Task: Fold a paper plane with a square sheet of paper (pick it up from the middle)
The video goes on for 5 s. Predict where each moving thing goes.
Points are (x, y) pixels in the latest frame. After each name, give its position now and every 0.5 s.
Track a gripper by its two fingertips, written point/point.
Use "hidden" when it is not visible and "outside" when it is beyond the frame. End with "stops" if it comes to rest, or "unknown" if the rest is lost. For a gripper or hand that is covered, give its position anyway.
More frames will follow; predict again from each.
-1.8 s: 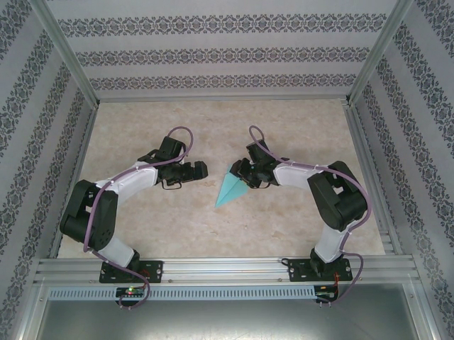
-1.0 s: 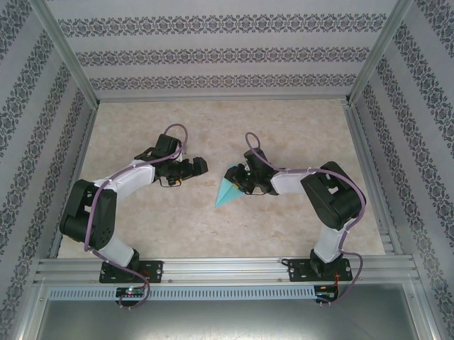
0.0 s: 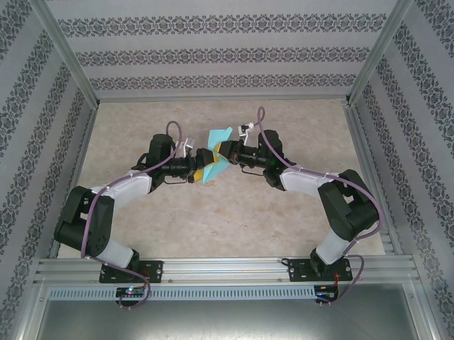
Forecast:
light blue folded paper: (219, 152) (218, 156) (209, 157) (190, 160) (196, 174) (197, 177) (198, 177) (204, 178) (212, 177) (220, 177) (221, 177)
robot's left gripper: (209, 172)/(218, 161) (213, 164)/(216, 160) (210, 167)/(211, 166) (177, 164)/(180, 164) (193, 176)/(202, 180) (183, 168)/(207, 167) (155, 179)/(177, 169) (155, 178)/(176, 168) (160, 180)/(180, 169) (171, 181)/(190, 170) (186, 185)/(202, 174)
robot's right gripper: (215, 148)/(216, 149) (214, 150)/(215, 151) (227, 147)/(234, 154) (248, 153)/(264, 160) (260, 160)/(277, 169) (233, 172)/(245, 175) (186, 184)/(194, 185) (194, 193)/(203, 192) (220, 201)/(230, 196) (214, 183)/(226, 182) (218, 184)/(228, 185)

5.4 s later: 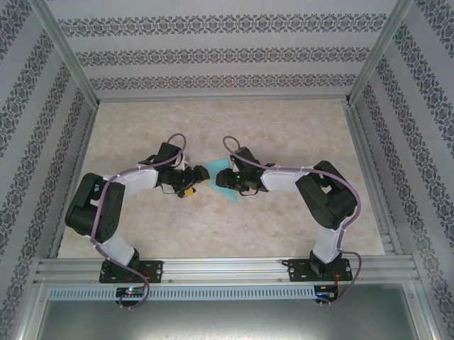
robot's left gripper: (196, 190)/(209, 180) (205, 186)/(211, 181) (209, 184)/(213, 180) (212, 182)/(216, 178) (215, 181)/(216, 179) (215, 181)/(215, 180) (216, 179)/(216, 178) (215, 179)/(216, 178) (209, 174)/(214, 169) (195, 173)/(201, 166) (197, 180)/(204, 173)
robot's right gripper: (219, 182)/(229, 184) (221, 181)/(229, 184) (221, 180)/(229, 184) (222, 181)/(229, 184) (220, 181)/(228, 183) (219, 186)/(232, 182) (221, 193)/(230, 185) (221, 188)/(228, 182) stops

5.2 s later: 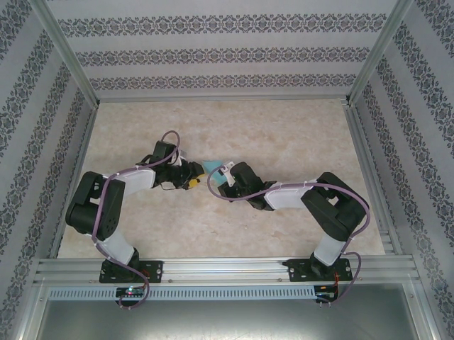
robot's left gripper: (200, 181)/(205, 175) (201, 182)/(207, 176) (205, 182)/(210, 177) (210, 180)/(214, 176) (211, 180)/(215, 176) stops
robot's right gripper: (221, 187)/(226, 184) (217, 187)/(219, 186) (217, 188)/(219, 187) (217, 189)/(218, 188) (217, 190)/(220, 189) (220, 192)/(223, 191) (221, 192)/(223, 192) (219, 193)/(220, 193) (224, 194)/(227, 193) (219, 194)/(226, 189) (216, 191)/(224, 184)

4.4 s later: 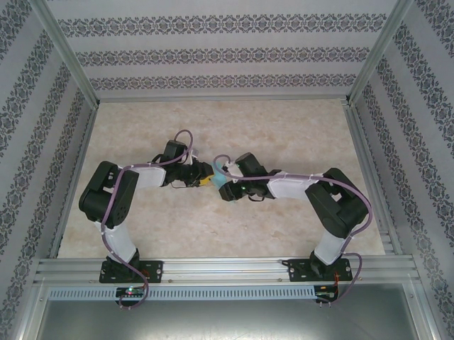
robot's left gripper: (212, 179)/(215, 175) (213, 177)/(216, 174) (212, 177)/(216, 173) (210, 177)/(214, 173) (202, 177)/(207, 172) (210, 175)/(213, 172) (212, 180)/(215, 178) (213, 180)/(216, 177) (213, 179)/(216, 176) (214, 177)/(216, 174) (212, 181)/(216, 178)
robot's right gripper: (222, 193)/(228, 190) (217, 190)/(226, 184) (216, 194)/(223, 188) (220, 191)/(222, 189) (218, 187)/(219, 187) (216, 190)/(216, 190) stops

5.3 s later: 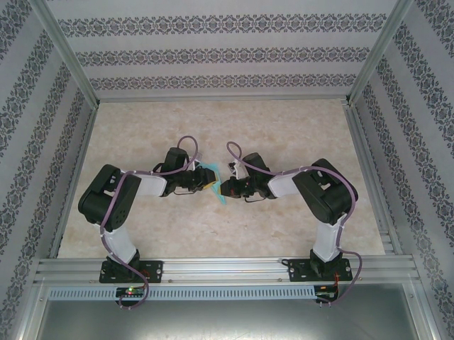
robot's right gripper: (219, 192)/(219, 192) (219, 193)/(219, 193) (218, 194)/(219, 194) (221, 196)/(221, 196) (221, 197)/(223, 197) (222, 201)/(223, 201) (223, 196)/(225, 196) (217, 198)/(219, 198) (219, 198)/(223, 197) stops

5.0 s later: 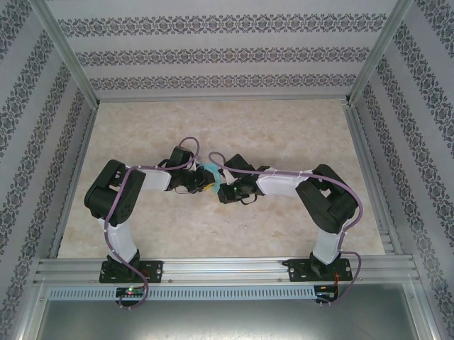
robot's right gripper: (221, 198)/(223, 198) (221, 198)/(222, 198) (220, 198)/(223, 198) (219, 196)/(219, 196) (220, 198)/(220, 198) (221, 198)/(221, 198) (221, 199)/(221, 199) (220, 199)/(220, 199) (221, 203)/(221, 203) (229, 211)/(229, 211) (221, 200)/(221, 200)

